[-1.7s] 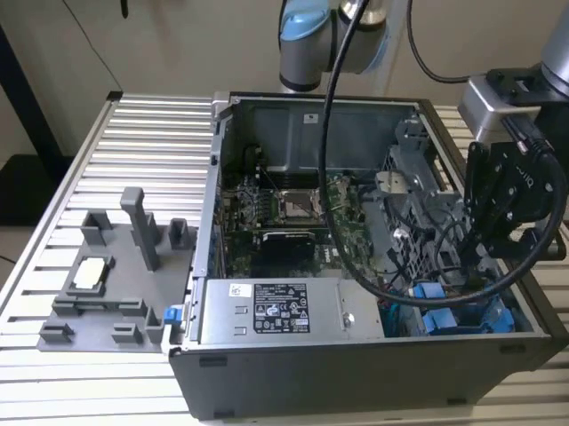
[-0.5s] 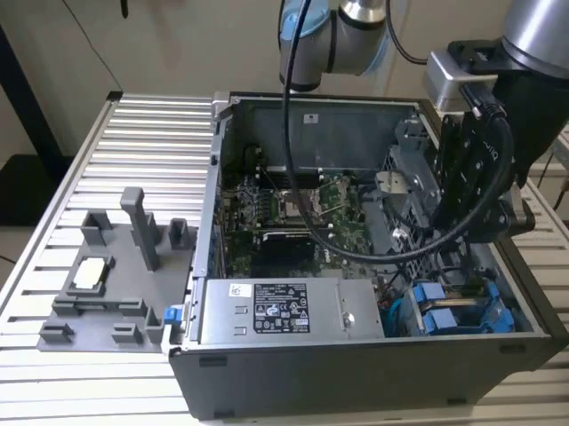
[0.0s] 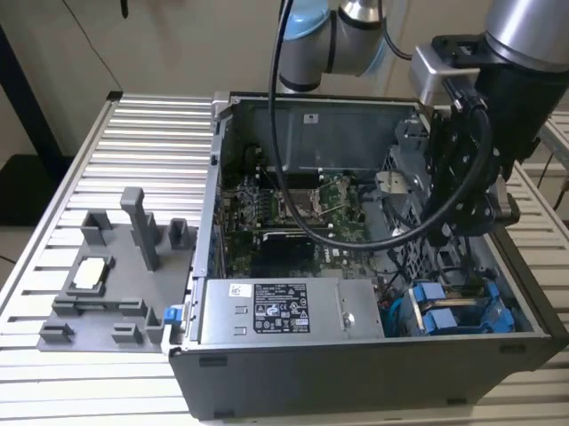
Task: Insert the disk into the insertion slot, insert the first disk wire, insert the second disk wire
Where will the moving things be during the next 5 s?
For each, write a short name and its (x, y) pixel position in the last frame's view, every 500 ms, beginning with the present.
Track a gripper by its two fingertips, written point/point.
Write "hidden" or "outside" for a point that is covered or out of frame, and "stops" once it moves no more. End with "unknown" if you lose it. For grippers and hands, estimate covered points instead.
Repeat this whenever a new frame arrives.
gripper: (420, 226)/(426, 241) (418, 221)/(423, 236) (415, 222)/(421, 237) (414, 223)/(420, 238) (411, 222)/(417, 237) (408, 222)/(414, 237) (405, 224)/(412, 239) (406, 225)/(413, 240) (406, 227)/(412, 241) (406, 230)/(411, 239) (408, 233)/(410, 237)

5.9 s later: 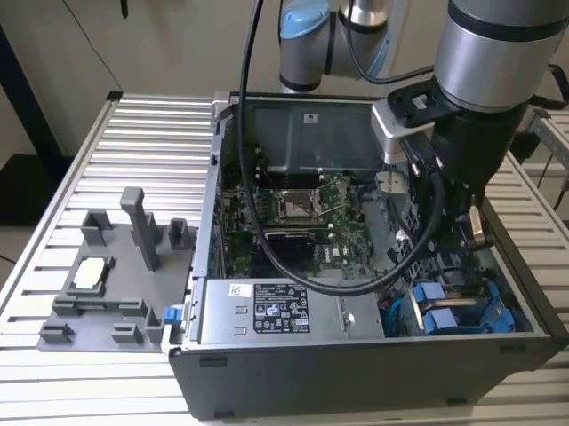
black disk cable: (419, 249) (423, 256) (427, 262) (430, 266) (431, 268) (432, 269) (433, 269) stops
gripper: (412, 246)/(413, 250) (417, 256)/(419, 260) (429, 263)/(431, 267) (442, 264)/(444, 268) (440, 265)/(442, 269) (442, 265)/(444, 269) (439, 266)/(441, 270) (440, 267)/(442, 271) (441, 267)/(443, 271) stops

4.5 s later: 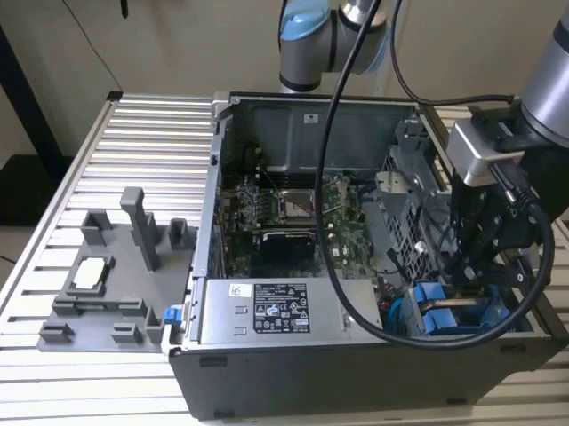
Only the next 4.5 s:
gripper: (443, 268)/(445, 272) (446, 268)/(448, 272) (446, 269)/(448, 273) (445, 270)/(447, 274) (445, 270)/(447, 274) (444, 271)/(446, 275) (443, 275)/(444, 279) (441, 273)/(445, 282) (442, 269)/(448, 283) (447, 262)/(453, 276)

